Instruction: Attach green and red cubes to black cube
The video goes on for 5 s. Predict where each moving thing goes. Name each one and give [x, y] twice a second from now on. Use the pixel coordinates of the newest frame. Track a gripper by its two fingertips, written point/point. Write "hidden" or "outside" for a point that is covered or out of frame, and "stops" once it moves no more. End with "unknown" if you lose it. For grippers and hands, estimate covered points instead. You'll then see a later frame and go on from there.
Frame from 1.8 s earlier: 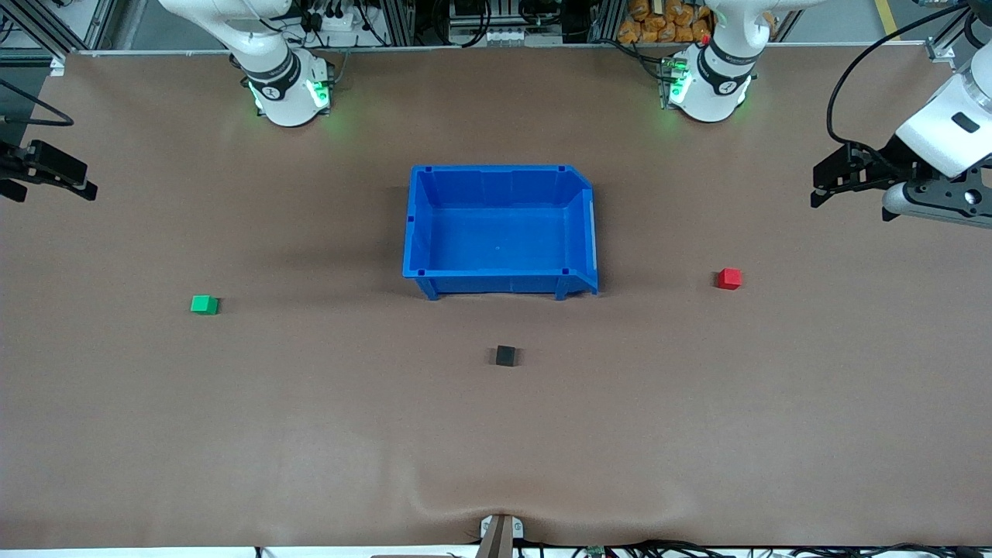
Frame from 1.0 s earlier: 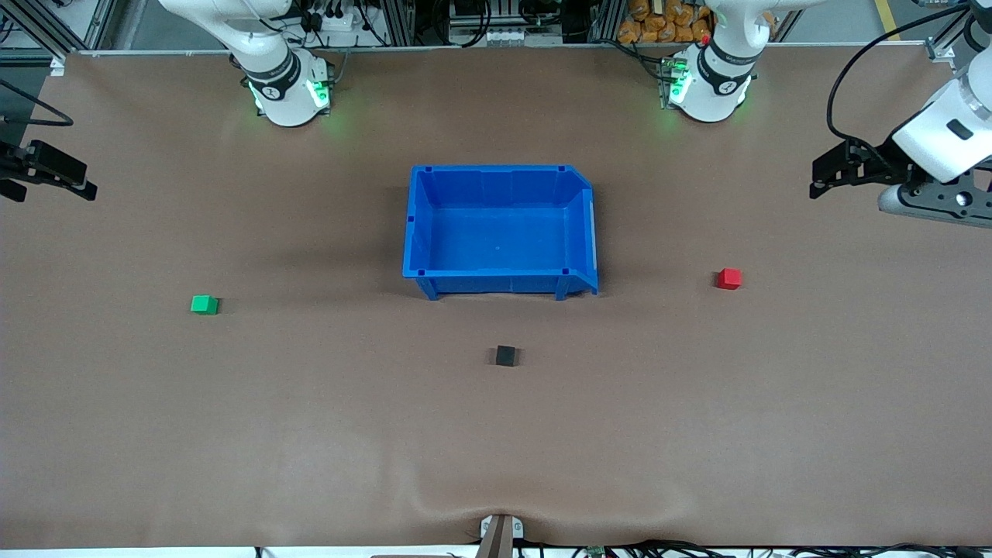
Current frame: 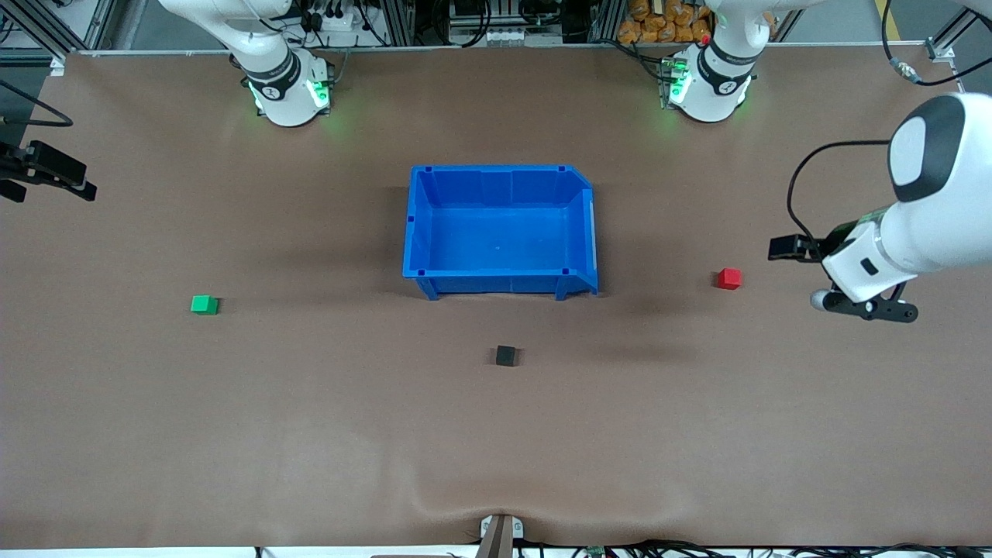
red cube: [729, 279] [729, 279] [729, 279] [729, 279] [729, 279] [729, 279] [729, 279] [729, 279] [729, 279] [734, 285] [744, 294]
robot's left gripper: [774, 259]/[826, 268] [755, 275]/[804, 282] [749, 273]/[800, 281] [761, 263]/[811, 268] [736, 271]/[782, 278] [717, 276]/[760, 284] [720, 284]/[761, 290] [713, 282]/[753, 289] [716, 284]/[743, 289] [726, 294]/[743, 297] [739, 306]/[756, 303]
robot's right gripper: [28, 197]/[93, 195] [31, 200]/[95, 198] [38, 208]/[99, 208] [62, 239]/[119, 240] [78, 268]/[131, 270] [94, 276]/[143, 280] [115, 280]/[161, 285] [140, 288]/[182, 293] [158, 297]/[199, 302] [175, 301]/[213, 305] [182, 309]/[213, 311]

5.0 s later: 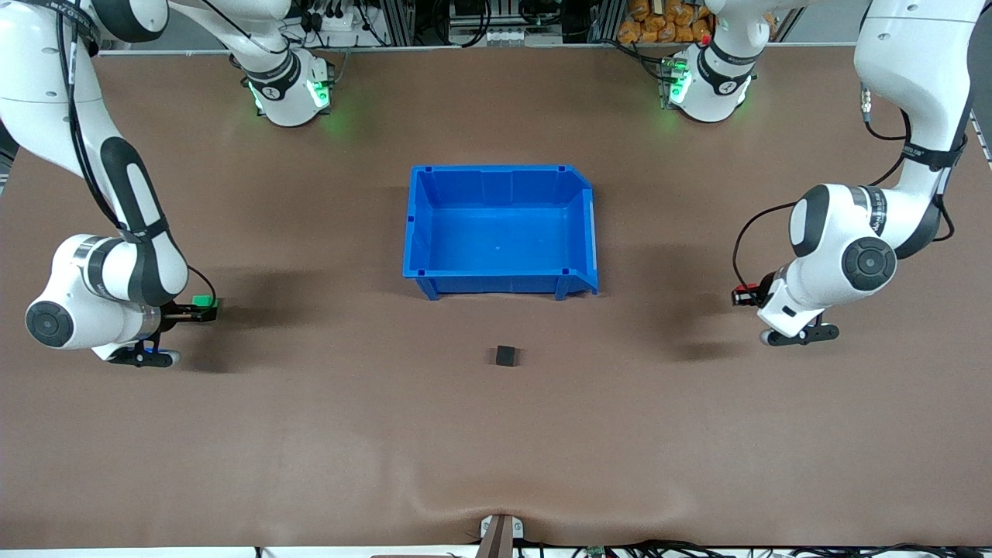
red cube: [746, 293] [700, 327] [651, 358] [595, 370] [551, 368] [532, 358] [527, 355] stops
green cube: [203, 305] [203, 304] [201, 303] [199, 299] [205, 295] [223, 293] [251, 297] [286, 300] [324, 313] [359, 331] [394, 349]
robot's left gripper: [739, 305]/[757, 303] [707, 333]/[721, 323] [658, 367]/[663, 350] [596, 376]/[595, 358] [551, 374]/[548, 356] [536, 361]/[534, 344] [532, 358]/[531, 341] [524, 361]/[523, 344] [528, 372]/[527, 342] [563, 395]/[561, 351] [613, 383]/[620, 334]
robot's right gripper: [182, 309]/[213, 311] [188, 308]/[212, 310] [194, 307]/[210, 308] [185, 304]/[201, 307] [192, 296]/[208, 301] [216, 292]/[231, 301] [240, 293]/[254, 306] [280, 294]/[291, 310] [317, 304]/[323, 323] [349, 325]/[351, 345] [386, 345]/[385, 365]

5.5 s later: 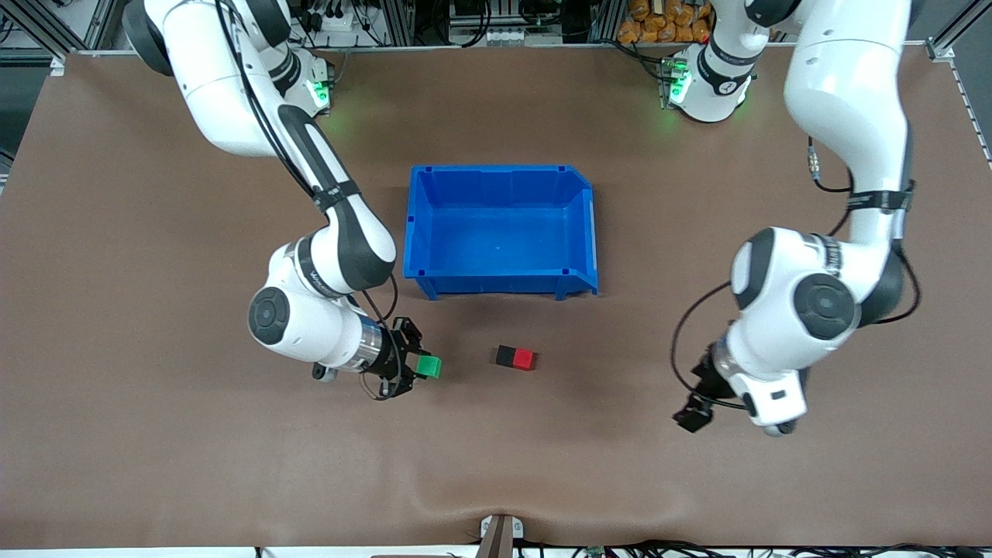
green cube: [428, 366] [455, 365] [470, 358] [482, 352] [490, 349] stops
robot's left gripper: [682, 417]/[700, 374] [768, 401]/[795, 364] [795, 302]/[837, 278] [817, 240]/[875, 233] [825, 203]/[892, 212] [814, 199]/[880, 208] [811, 205]/[876, 215] [814, 205]/[880, 220] [814, 223]/[881, 238] [819, 231]/[886, 245] [831, 229]/[897, 242]
robot's right gripper: [427, 356]/[424, 376] [456, 356]/[452, 374] [471, 349]/[466, 367] [481, 343]/[478, 360] [489, 339]/[486, 356] [484, 333]/[476, 373] [453, 337]/[445, 381] [412, 352]/[407, 399] [401, 357]/[397, 405] [360, 345]/[362, 395] [295, 320]/[310, 369]

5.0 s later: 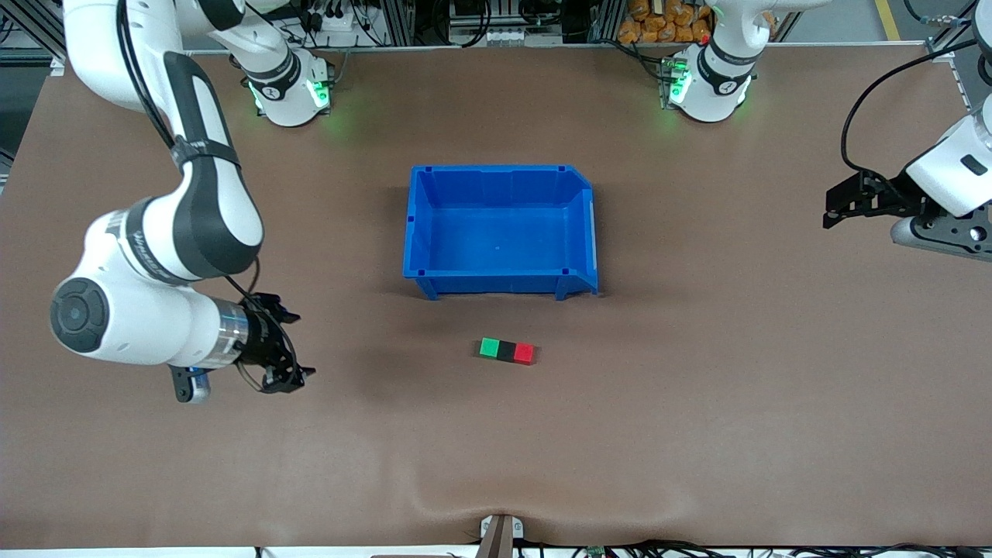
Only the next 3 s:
robot's left gripper: [830, 230]/[897, 242] [842, 214]/[910, 225] stops
robot's right gripper: [297, 322]/[311, 371] [243, 295]/[270, 339] [188, 269]/[224, 308] [132, 253]/[176, 283] [68, 215]/[120, 232] [32, 173]/[91, 184] outside/[57, 140]

